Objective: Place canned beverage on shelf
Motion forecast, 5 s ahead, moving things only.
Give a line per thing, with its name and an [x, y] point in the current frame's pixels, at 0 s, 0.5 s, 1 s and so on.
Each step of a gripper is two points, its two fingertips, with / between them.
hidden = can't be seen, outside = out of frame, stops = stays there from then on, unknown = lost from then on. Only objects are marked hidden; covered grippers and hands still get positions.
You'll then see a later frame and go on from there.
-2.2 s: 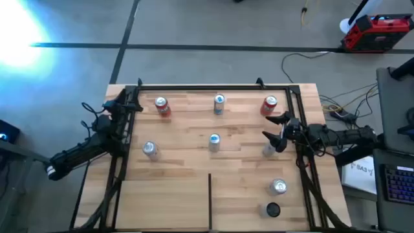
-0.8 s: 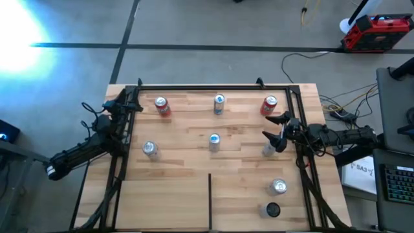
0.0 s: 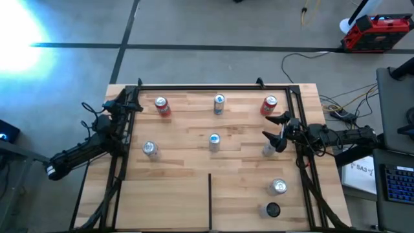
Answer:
robot's left gripper: [126, 89]/[136, 89] [126, 89]/[136, 89] [126, 89]/[136, 89] [126, 89]/[136, 89] [127, 89]/[137, 90] [139, 91]/[146, 92] [149, 88]/[158, 86] [147, 98]/[160, 96] [146, 109]/[159, 106] [142, 124]/[154, 120] [138, 130]/[151, 126]

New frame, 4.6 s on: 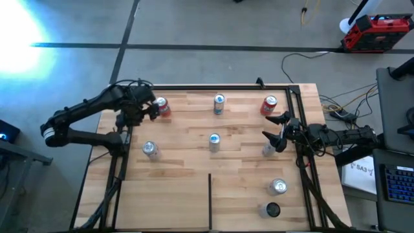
robot's left gripper: [141, 125]/[154, 121] [137, 131]/[150, 127] [131, 138]/[144, 132] [140, 148]/[153, 143] [143, 154]/[156, 148] [146, 154]/[157, 146] [145, 153]/[156, 146] [144, 153]/[156, 145] [143, 153]/[156, 144] [144, 152]/[155, 145] [147, 152]/[159, 145]

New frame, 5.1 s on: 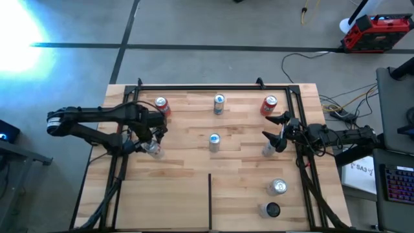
silver soda can with red lettering: [153, 149] [149, 155] [144, 162] [139, 168] [135, 177] [132, 184] hidden hidden hidden hidden hidden
robot's left gripper: [147, 152]/[158, 145] [148, 160]/[160, 152] [147, 165]/[159, 157] [134, 175]/[146, 166] [126, 184]/[140, 176] [122, 190]/[136, 184] [120, 192]/[135, 188] [118, 194]/[134, 191] [118, 196]/[136, 192] [118, 199]/[139, 193] [114, 195]/[136, 188]

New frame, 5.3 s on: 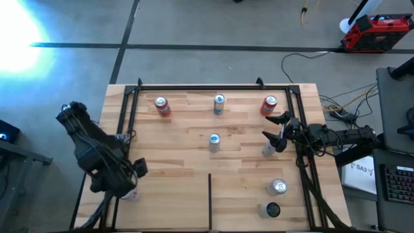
red soda can: [163, 107] [163, 107] [163, 107] [163, 107] [163, 107] [163, 107] [163, 107] [163, 107] [164, 109] [161, 118] [158, 139]
robot's left gripper: [121, 184]/[142, 176] [146, 160]/[166, 154] [153, 139]/[172, 137] [145, 121]/[163, 118] [153, 110]/[170, 106] [155, 106]/[170, 102] [157, 109]/[172, 104] [156, 108]/[169, 103] [160, 111]/[171, 107] [153, 118]/[165, 115] [149, 140]/[162, 137]

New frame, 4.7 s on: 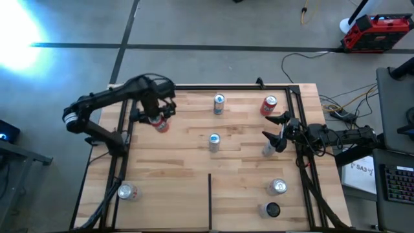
red soda can: [159, 123] [157, 149] [155, 171] [150, 182] [149, 187] [151, 190] stops
robot's left gripper: [152, 125]/[165, 123] [150, 153]/[164, 149] [147, 175]/[161, 170] [140, 184]/[154, 183] [141, 185]/[155, 187] [144, 188]/[158, 190] [142, 191]/[157, 192] [143, 190]/[158, 190] [141, 192]/[158, 191] [138, 192]/[158, 191] [141, 177]/[161, 178]

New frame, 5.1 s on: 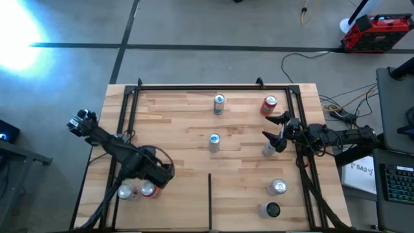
slim silver can with blue tab: [214, 142] [214, 142] [214, 142] [214, 142] [214, 142] [214, 142] hidden [214, 146] [208, 144] [201, 137] [180, 143]
robot's left gripper: [143, 173]/[163, 174] [168, 145]/[185, 149] [197, 125]/[210, 132] [206, 130]/[218, 140] [210, 132]/[220, 145] [212, 133]/[220, 147] [212, 133]/[220, 147] [215, 137]/[220, 145] [206, 135]/[214, 141] [194, 131]/[204, 131] [173, 142]/[182, 136]

